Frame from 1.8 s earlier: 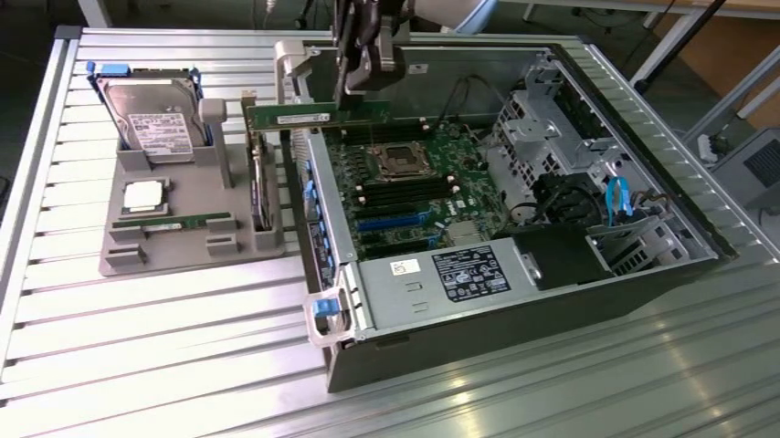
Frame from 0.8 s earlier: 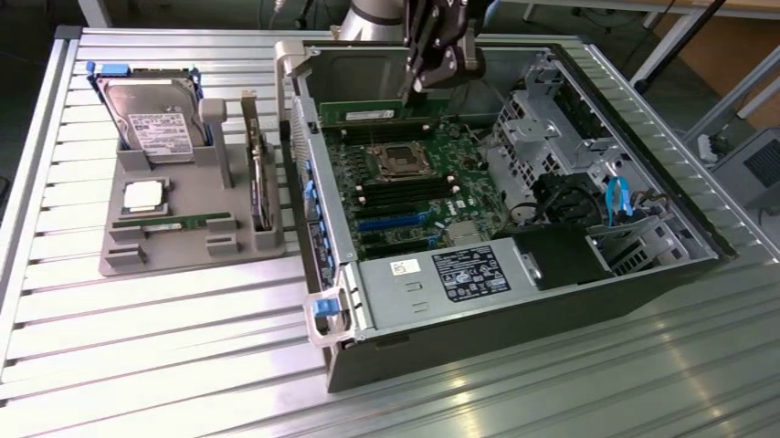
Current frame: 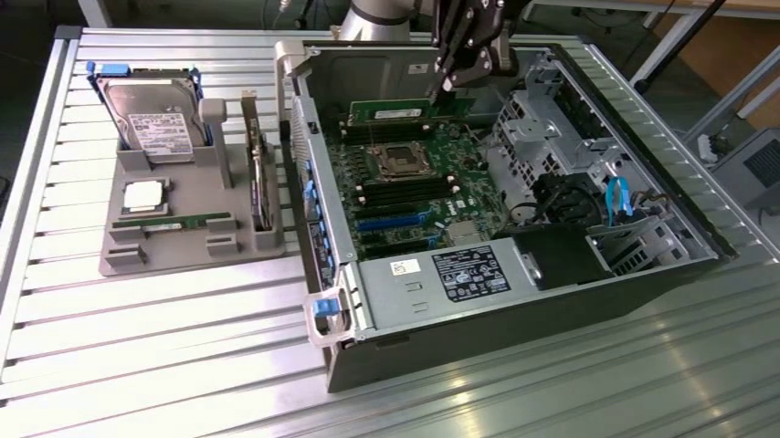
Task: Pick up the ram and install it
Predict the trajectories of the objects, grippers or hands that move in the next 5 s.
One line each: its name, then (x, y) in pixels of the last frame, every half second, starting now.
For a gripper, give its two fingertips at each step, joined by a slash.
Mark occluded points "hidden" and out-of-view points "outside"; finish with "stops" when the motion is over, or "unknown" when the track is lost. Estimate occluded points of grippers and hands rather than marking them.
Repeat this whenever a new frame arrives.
green RAM stick: (411, 109) (414, 113) (418, 117) (434, 118) (434, 122) (433, 125) (430, 129) (427, 119) (424, 124) (422, 127) (422, 130)
gripper: (437, 99)/(437, 100) (435, 105)/(435, 106) (436, 109)/(437, 109) (458, 107)/(458, 108) (460, 110)/(460, 111) (456, 120)/(456, 120) (455, 120)/(456, 121) (450, 110)/(450, 111) (447, 112)/(448, 113) (444, 121)/(444, 121) (444, 121)/(444, 121)

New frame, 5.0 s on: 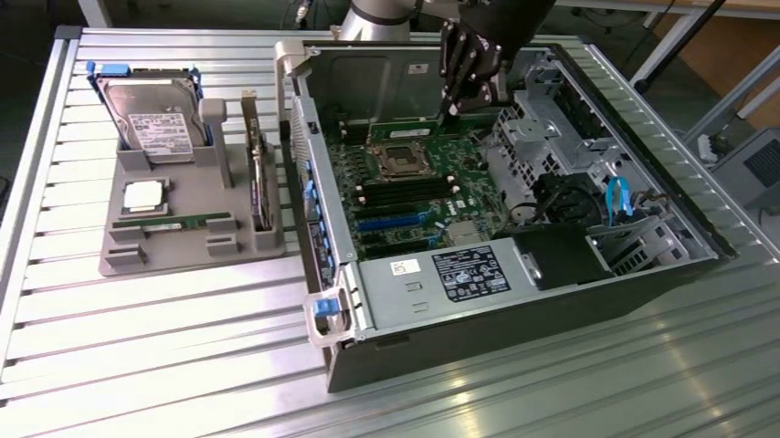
green RAM stick: (422, 130) (420, 133) (419, 137) (418, 140) (414, 152) (411, 161) (409, 169) (412, 169) stops
gripper: (444, 121)/(444, 121) (444, 121)/(444, 121) (444, 122)/(444, 122) (440, 132)/(440, 132) (435, 145)/(435, 146) (432, 153)/(433, 153) (429, 162)/(429, 162) (439, 161)/(439, 162) stops

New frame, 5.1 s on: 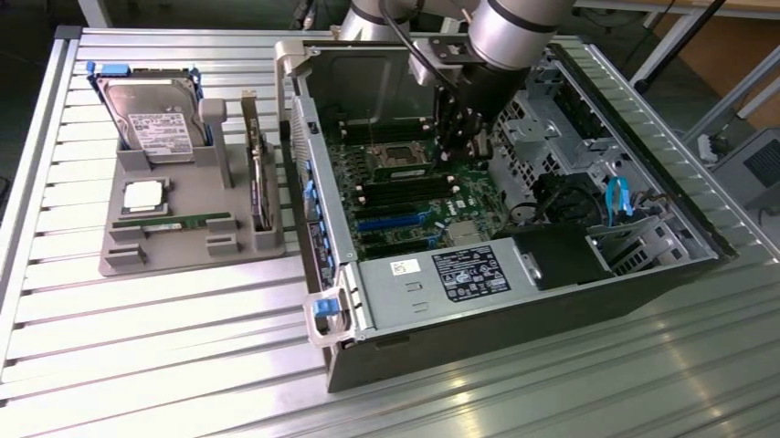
green RAM stick: (418, 170) (417, 172) (417, 174) (415, 177) (414, 180) (413, 183) stops
gripper: (438, 164)/(438, 164) (438, 164)/(438, 165) (436, 168)/(436, 168) (434, 172)/(434, 173) (433, 174)/(434, 175) (432, 177)/(433, 177) stops

